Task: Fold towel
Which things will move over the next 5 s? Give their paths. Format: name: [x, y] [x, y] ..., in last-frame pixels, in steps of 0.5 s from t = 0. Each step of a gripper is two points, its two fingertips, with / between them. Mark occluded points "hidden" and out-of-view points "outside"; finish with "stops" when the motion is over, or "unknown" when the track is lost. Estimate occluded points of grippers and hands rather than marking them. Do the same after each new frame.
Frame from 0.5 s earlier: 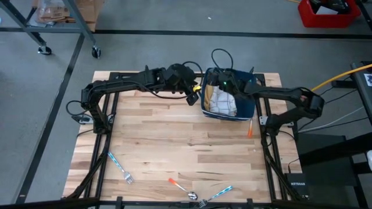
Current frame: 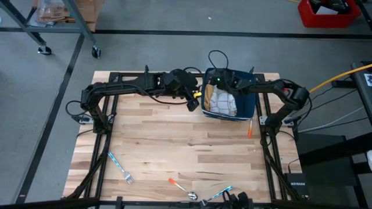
robot's left gripper: [199, 89]/[202, 95] [200, 92]/[202, 97] [199, 90]/[201, 96] [162, 92]/[164, 99] [146, 110]/[146, 116] [154, 113]/[155, 118] [153, 115]/[153, 120] [153, 116]/[153, 121] [153, 116]/[153, 121] [153, 118]/[153, 123] [149, 122]/[149, 127]
robot's right gripper: [212, 78]/[218, 80] [205, 71]/[209, 73] [209, 54]/[211, 57] [219, 67]/[221, 69] [272, 84]/[271, 84] [255, 91]/[253, 92] [228, 95]/[226, 97] [222, 103]/[223, 106] [228, 116]/[223, 116] [218, 124]/[217, 122] [219, 129]/[220, 127]

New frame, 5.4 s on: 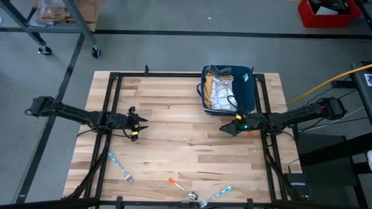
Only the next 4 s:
robot's left gripper: [148, 122]/[149, 127] [148, 116]/[148, 121] [144, 112]/[145, 118] stops
robot's right gripper: [219, 129]/[221, 127] [225, 124]/[225, 123] [235, 118]/[232, 117] [231, 124]/[229, 122] stops

